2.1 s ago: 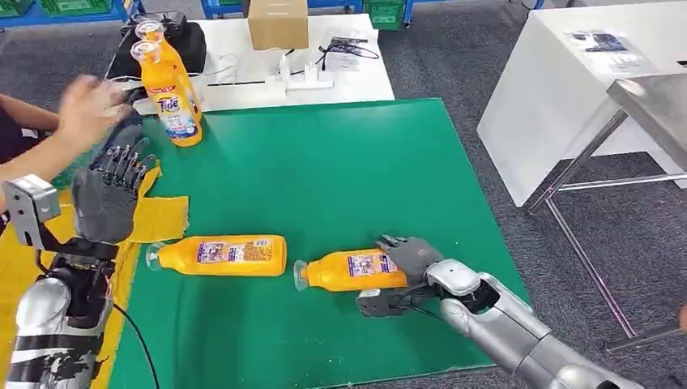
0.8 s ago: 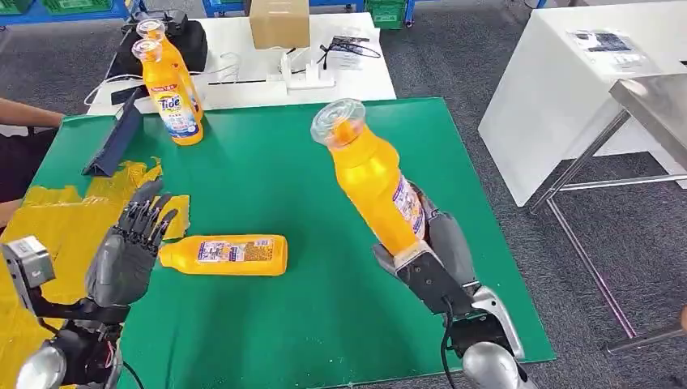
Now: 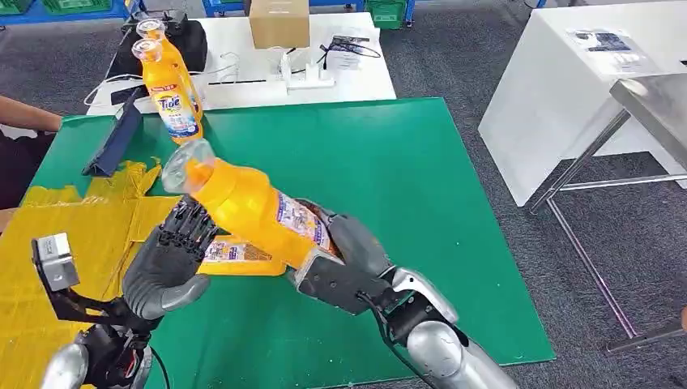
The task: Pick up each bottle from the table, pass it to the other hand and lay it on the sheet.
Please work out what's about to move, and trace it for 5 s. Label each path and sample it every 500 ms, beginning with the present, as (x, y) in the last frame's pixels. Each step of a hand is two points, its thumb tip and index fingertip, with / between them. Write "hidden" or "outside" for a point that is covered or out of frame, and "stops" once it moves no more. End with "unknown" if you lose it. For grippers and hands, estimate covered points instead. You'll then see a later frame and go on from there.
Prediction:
orange detergent bottle: (255, 215) (208, 239) (193, 236) (197, 242) (206, 249) (178, 227) (135, 216) (123, 225) (124, 233) stops
left robot hand: (207, 280)/(206, 201) (215, 279)/(228, 181) (217, 270)/(230, 178) (224, 270)/(229, 190) (232, 274)/(227, 206) (194, 253)/(192, 195) (156, 241)/(161, 190) (147, 245)/(157, 201) (145, 249)/(160, 210) (145, 247)/(162, 210) (143, 235)/(158, 193)
right robot hand: (292, 275)/(294, 202) (265, 283)/(251, 222) (246, 287)/(240, 229) (259, 290)/(253, 233) (280, 292)/(273, 237) (299, 299)/(290, 237) (300, 305)/(291, 238) (293, 307)/(285, 241) (287, 308)/(280, 245) (288, 311)/(280, 249) (292, 315)/(283, 253)

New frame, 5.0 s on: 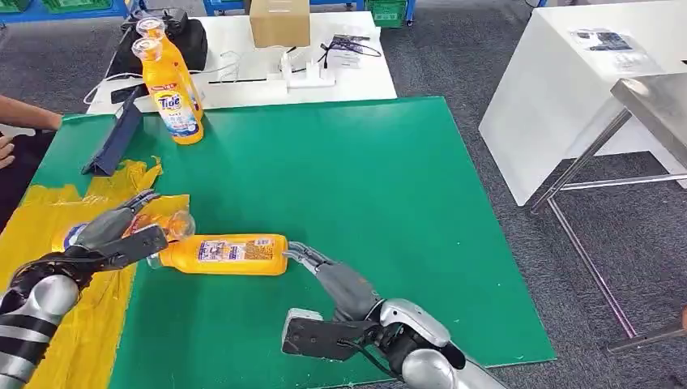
orange detergent bottle: (122, 232) (144, 217) (151, 213) hidden hidden (13, 149) (154, 119) (162, 115) stops
orange detergent bottle: (220, 255) (220, 255) (220, 255) (220, 255) (220, 255) (220, 255) (220, 255) (224, 255) (248, 255) (289, 258) (289, 258)
left robot hand: (143, 235)/(158, 193) (125, 205)/(143, 168) (120, 194)/(134, 161) (136, 172)/(147, 158) (156, 145)/(165, 154) (163, 162)/(169, 176) stops
right robot hand: (292, 315)/(283, 253) (296, 313)/(289, 248) (298, 313)/(290, 247) (297, 292)/(297, 229) (296, 266)/(305, 206) (310, 288)/(324, 222) (313, 289)/(327, 225) (315, 289)/(328, 226) (316, 290)/(329, 227) (317, 292)/(331, 229) (319, 288)/(336, 230)
human hand: (10, 138)/(14, 147) (68, 166)/(81, 174) (112, 186)/(129, 196) outside outside (16, 160)/(27, 163) (163, 139)/(177, 146) (151, 176)/(166, 185) (141, 221)/(160, 230) (79, 165)/(98, 174) outside

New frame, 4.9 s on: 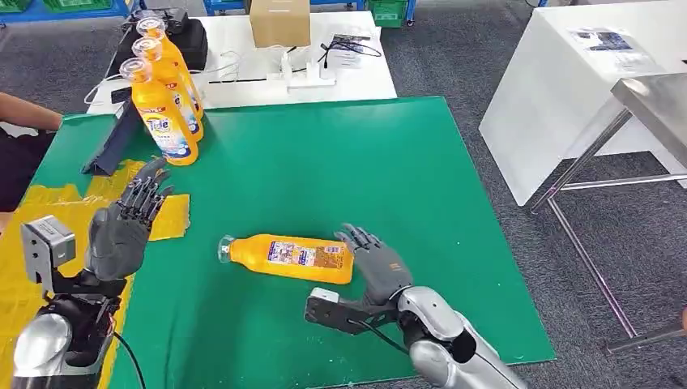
orange detergent bottle: (289, 258) (289, 258) (289, 258) (288, 258) (279, 264) (269, 278) (307, 211) (323, 186) (281, 205) (239, 223) (193, 236)
left robot hand: (163, 160)/(169, 174) (167, 146)/(174, 160) (172, 139)/(178, 155) (176, 135)/(182, 150) (182, 127)/(188, 142) (189, 134)/(195, 148) (176, 167)/(183, 182) (172, 178)/(180, 195) (188, 270)/(197, 198) (203, 276)/(206, 191) (198, 268)/(211, 168)
right robot hand: (320, 293)/(335, 234) (317, 264)/(341, 212) (305, 259)/(324, 210) (299, 262)/(315, 217) (292, 286)/(299, 244) (292, 306)/(296, 259) (323, 275)/(342, 215) (333, 261)/(361, 194) (310, 276)/(325, 203) (281, 284)/(284, 214) (243, 286)/(238, 224)
human hand: outside outside outside outside outside outside outside outside (53, 137)/(66, 143) (75, 137)/(93, 141) (75, 140)/(93, 145)

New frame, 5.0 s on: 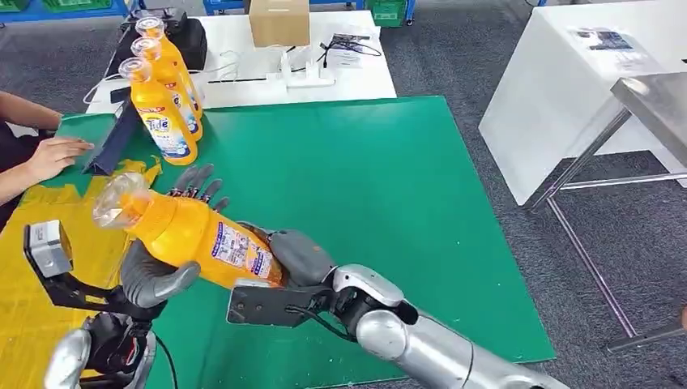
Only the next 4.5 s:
orange detergent bottle: (193, 236) (182, 239) (182, 242) (196, 256) (88, 274) (77, 297) (93, 310) (99, 316) (102, 321) (104, 323)
left robot hand: (198, 268)/(211, 168) (214, 265)/(225, 178) (216, 270)/(213, 213) (228, 278)/(222, 226) (116, 300)/(131, 242) (107, 323)/(121, 268) (121, 334)/(141, 279) (103, 292)/(121, 259) (77, 236)/(91, 230) (61, 202)/(73, 213)
right robot hand: (243, 286)/(238, 224) (225, 288)/(227, 230) (225, 292)/(232, 234) (263, 304)/(264, 236) (382, 269)/(399, 184) (435, 248)/(423, 172) (429, 246)/(418, 169) (445, 259)/(428, 177) (466, 276)/(441, 186) (479, 286)/(450, 192)
human hand: (75, 140)/(93, 145) (75, 140)/(93, 145) (76, 141)/(96, 146) (68, 145)/(86, 156) (65, 145)/(83, 156) (64, 144)/(81, 153) (61, 141)/(77, 149) outside outside outside

